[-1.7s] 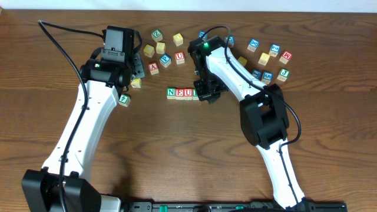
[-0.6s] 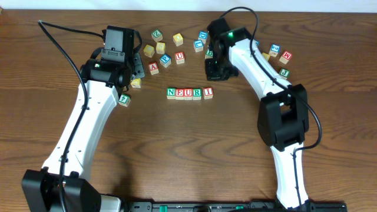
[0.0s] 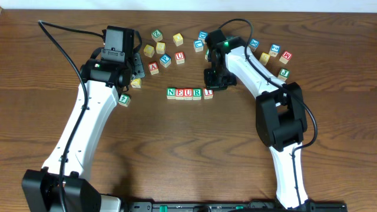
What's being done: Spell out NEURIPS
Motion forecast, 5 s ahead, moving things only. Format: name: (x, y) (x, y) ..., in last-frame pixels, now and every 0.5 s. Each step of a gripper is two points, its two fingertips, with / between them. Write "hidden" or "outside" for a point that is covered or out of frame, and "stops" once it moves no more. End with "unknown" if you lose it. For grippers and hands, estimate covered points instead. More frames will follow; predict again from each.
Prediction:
robot's left gripper: (119, 66)/(134, 63) (119, 66)/(134, 63) (119, 66)/(134, 63) (119, 64)/(134, 61) (85, 65)/(101, 59) (63, 72)/(79, 64) (64, 77)/(79, 69) (69, 77)/(84, 70) stops
robot's right gripper: (214, 89)/(214, 89) (210, 92)/(210, 92) (211, 97)/(211, 97) (215, 89)/(219, 89) (190, 52)/(198, 51) (161, 51)/(176, 45) (156, 34)/(171, 26) (158, 45)/(169, 39) (159, 60)/(169, 53) (161, 66)/(170, 60) (160, 56)/(171, 49)

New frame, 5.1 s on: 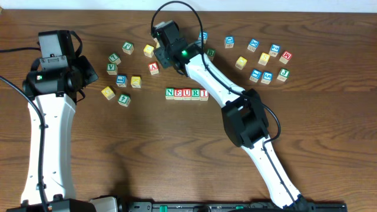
robot's right gripper: (160, 54)/(171, 47) (160, 59)/(169, 52) (163, 63)/(170, 59) (167, 62)/(171, 59) (182, 55)/(187, 53) (223, 69)/(229, 68) (221, 89)/(227, 89) (218, 92)/(230, 91) (220, 93)/(227, 92) (223, 91)/(226, 91) (225, 90)/(229, 89)

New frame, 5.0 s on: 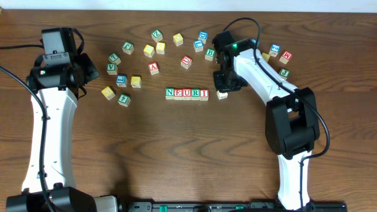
blue P block: (222, 94) (222, 94) (222, 94) (222, 94) hidden hidden hidden (230, 92) hidden hidden (230, 92)
robot's right gripper: (225, 90)/(229, 89) (229, 89)/(233, 88) (222, 84)/(222, 84) (216, 91)/(216, 91) (219, 99)/(219, 99) (223, 97)/(223, 97) (225, 89)/(225, 89) (225, 84)/(225, 84) (226, 92)/(226, 92) stops

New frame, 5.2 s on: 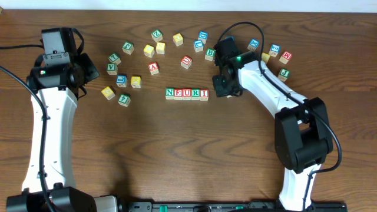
robot's right gripper: (225, 90)/(225, 90) (231, 88)/(231, 88) (229, 89)/(229, 89) (229, 89)/(229, 89) (228, 90)/(228, 90) (221, 94)/(221, 94) (217, 94)/(217, 94) (225, 89)/(225, 89) (226, 88)/(226, 88) (223, 90)/(223, 90) (221, 92)/(221, 92)

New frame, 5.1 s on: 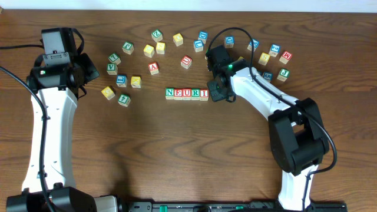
blue P block: hidden (230, 92) hidden hidden hidden hidden hidden (229, 95) (228, 96) (226, 97) (214, 100)
robot's left gripper: (72, 75)/(87, 68) (67, 75)/(93, 62) stops
robot's right gripper: (221, 92)/(221, 92) (229, 82)/(229, 82) (229, 87)/(229, 87) (226, 88)/(226, 88) (226, 89)/(226, 89) (224, 93)/(224, 93) (223, 99)/(223, 99) (236, 76)/(236, 76) (237, 89)/(237, 89) (232, 94)/(232, 94) (222, 98)/(222, 98)

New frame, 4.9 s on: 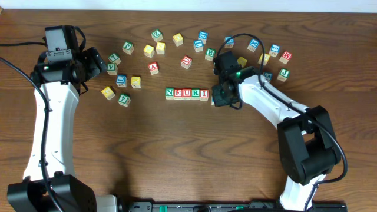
robot's right gripper: (223, 98)/(223, 98) (215, 100)/(222, 98) (216, 99)/(220, 98) (209, 97)/(209, 97) (201, 105)/(201, 105) (208, 101)/(208, 101) (213, 93)/(213, 93) (222, 91)/(223, 91) (228, 96)/(228, 96) (224, 98)/(224, 98) (219, 97)/(219, 97)

